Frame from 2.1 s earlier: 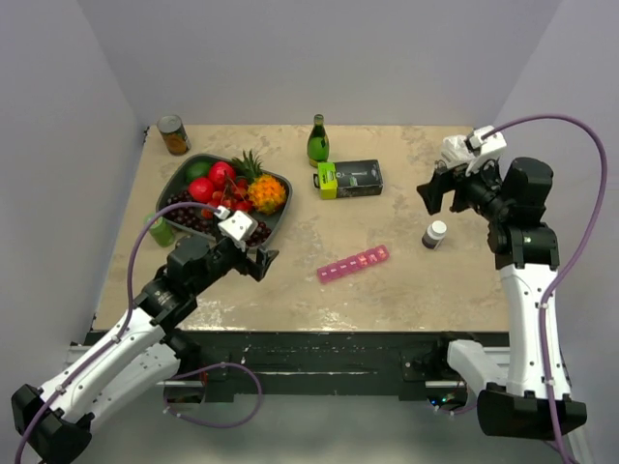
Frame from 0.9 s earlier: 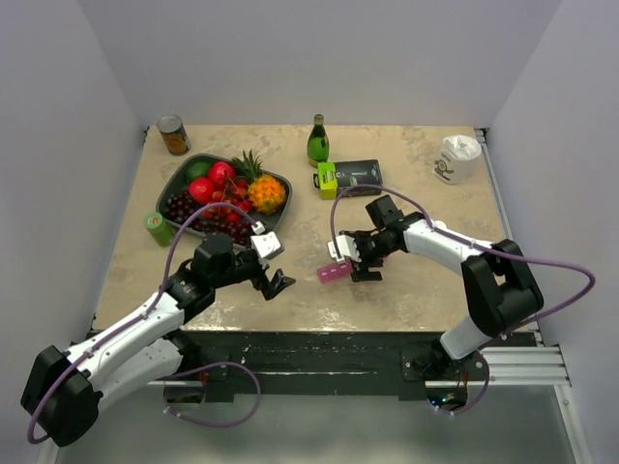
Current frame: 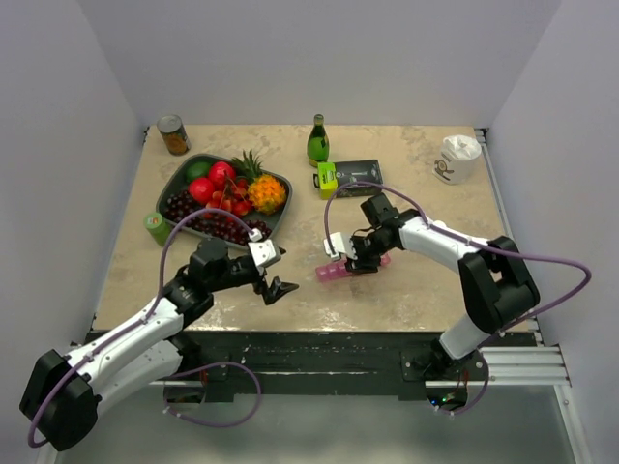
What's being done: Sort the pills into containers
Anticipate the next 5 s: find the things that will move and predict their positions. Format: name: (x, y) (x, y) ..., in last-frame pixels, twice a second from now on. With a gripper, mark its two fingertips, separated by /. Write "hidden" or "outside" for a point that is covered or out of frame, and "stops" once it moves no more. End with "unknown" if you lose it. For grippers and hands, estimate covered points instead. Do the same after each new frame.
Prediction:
pink weekly pill organizer: (353, 267) (340, 270) (339, 273) (339, 275) (339, 278) (335, 283) (333, 287) stops
robot's left gripper: (286, 252)/(298, 284) (317, 260)/(325, 293) (322, 262)/(328, 288) (322, 268)/(326, 283) (322, 271)/(324, 287) (321, 275)/(322, 291) (318, 279)/(318, 295) (317, 281)/(318, 297) (318, 282)/(318, 298) (317, 281)/(318, 297) (313, 278)/(314, 293)
robot's right gripper: (353, 272)/(350, 259) (342, 278)/(338, 263) (341, 279)/(336, 264) (341, 279)/(337, 265) (342, 285)/(337, 271) (341, 289)/(336, 275) (343, 284)/(338, 260) (348, 289)/(341, 263) (340, 291)/(334, 263) (336, 288)/(333, 265) (333, 278)/(334, 264)

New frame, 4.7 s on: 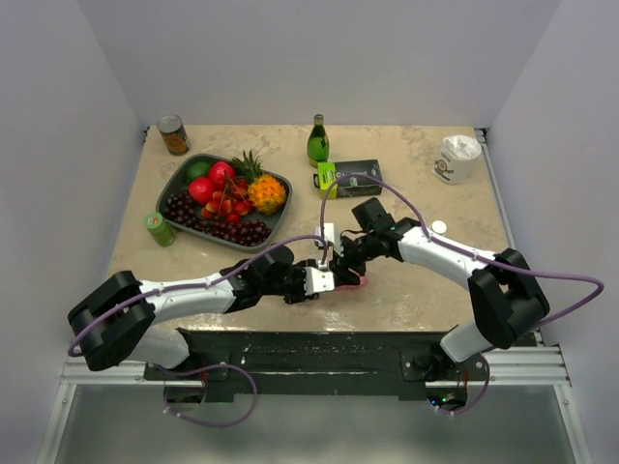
green pill bottle: (160, 229) (160, 229) (160, 229) (160, 229) (160, 229) (160, 229) (160, 229) (160, 229) hidden (254, 193) (314, 226)
robot's left gripper: (315, 278)/(316, 294) (314, 281)/(315, 296) (316, 284)/(317, 299) (315, 269)/(318, 286) (294, 234)/(309, 260) (153, 201)/(189, 192) (142, 233)/(171, 217) (142, 232)/(164, 219) (139, 223)/(156, 214) (202, 187)/(222, 189) (314, 222)/(325, 235)
robot's right gripper: (334, 282)/(334, 265) (330, 267)/(332, 254) (332, 265)/(335, 251) (356, 231)/(367, 206) (363, 234)/(374, 208) (362, 237)/(374, 209) (362, 241)/(374, 213) (363, 243)/(374, 215) (365, 243)/(376, 215) (367, 261)/(370, 229) (372, 257)/(372, 220)

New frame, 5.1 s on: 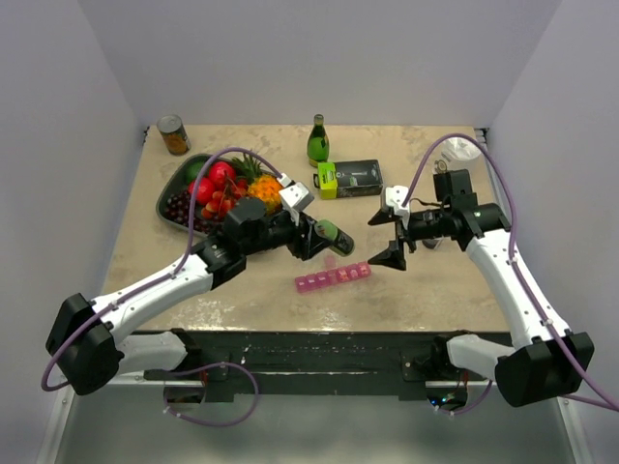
green pill bottle: (335, 237) (348, 236) (348, 243) (350, 252) (351, 259) (351, 260) (352, 258) (350, 248) (347, 262) (350, 272) (349, 274)
robot's left gripper: (322, 226)/(333, 239) (340, 227)/(349, 241) (328, 227)/(342, 247) (324, 236)/(331, 273) (341, 245)/(341, 276) (345, 249)/(346, 272) (336, 252)/(344, 266) (330, 249)/(344, 247) (307, 240)/(314, 274) (339, 260)/(334, 301) (342, 254)/(341, 292)
robot's right gripper: (368, 261)/(368, 224) (349, 255)/(350, 229) (350, 260)/(349, 241) (355, 272)/(352, 253) (354, 275)/(351, 256) (354, 278)/(350, 258) (353, 273)/(352, 254) (350, 260)/(351, 241) (350, 276)/(347, 257) (354, 288)/(347, 268) (353, 287)/(346, 267)

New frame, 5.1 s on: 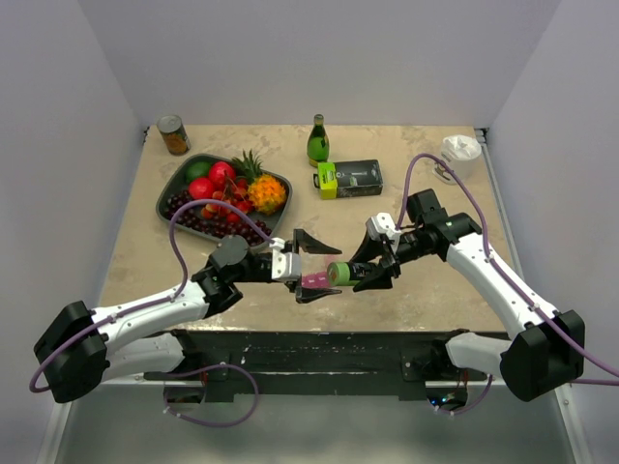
green pill bottle: (349, 274) (349, 273) (349, 268) (349, 262) (348, 261) (347, 261) (348, 262) (348, 263) (348, 262) (350, 256) (349, 253)
robot's left gripper: (342, 253)/(342, 290) (340, 260)/(341, 285) (342, 258)/(343, 280) (339, 249)/(345, 268) (340, 248)/(346, 266) (328, 232)/(337, 267) (339, 244)/(337, 283) (344, 250)/(343, 278) (343, 250)/(345, 270) (338, 248)/(349, 254) (334, 248)/(356, 241)
robot's right gripper: (353, 287)/(346, 267) (353, 286)/(346, 266) (354, 287)/(346, 262) (351, 282)/(345, 250) (347, 275)/(344, 255) (348, 278)/(344, 258) (349, 280)/(345, 260) (349, 280)/(345, 260) (349, 280)/(346, 261) (348, 272)/(346, 253) (348, 267)/(348, 247)

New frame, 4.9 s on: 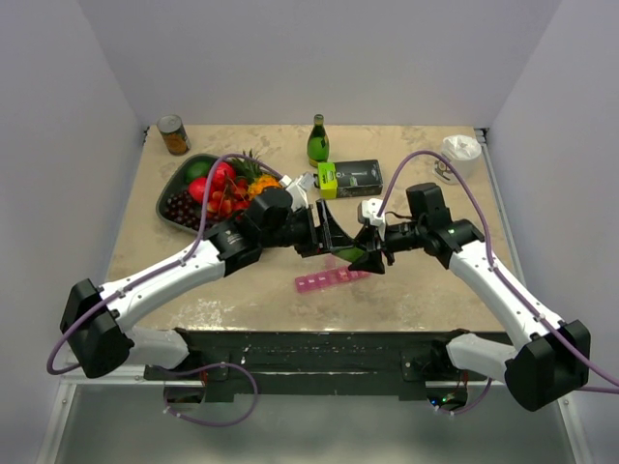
robot's left gripper: (336, 248)/(354, 243) (319, 236)/(336, 257) (335, 242)/(336, 282) (347, 250)/(346, 274) (345, 243)/(351, 258) (336, 250)/(357, 249) (316, 247)/(331, 274) (331, 238)/(335, 276) (346, 243)/(346, 268) (347, 243)/(351, 261) (337, 250)/(349, 252)
robot's right gripper: (349, 266)/(348, 247) (349, 270)/(348, 250) (351, 280)/(347, 260) (351, 280)/(347, 260) (351, 273)/(349, 253) stops

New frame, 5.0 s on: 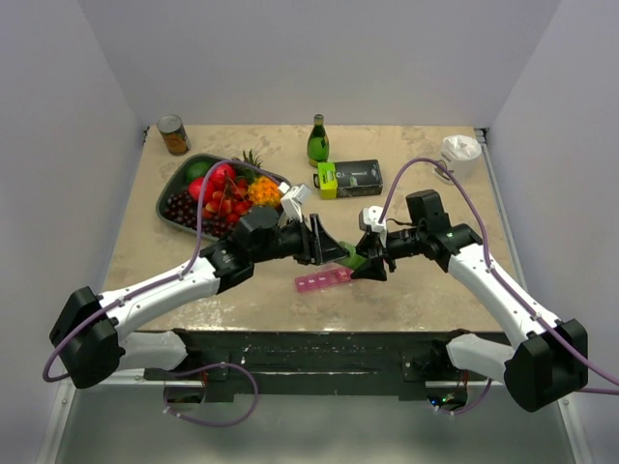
robot's left gripper: (337, 250)/(349, 252) (317, 233)/(336, 255) (305, 232)/(317, 272) (323, 237)/(327, 277) (325, 233)/(329, 274) (328, 231)/(329, 272) (345, 231)/(340, 272) (346, 249)/(343, 267) (343, 247)/(349, 262) (339, 251)/(353, 252) (338, 243)/(361, 244)

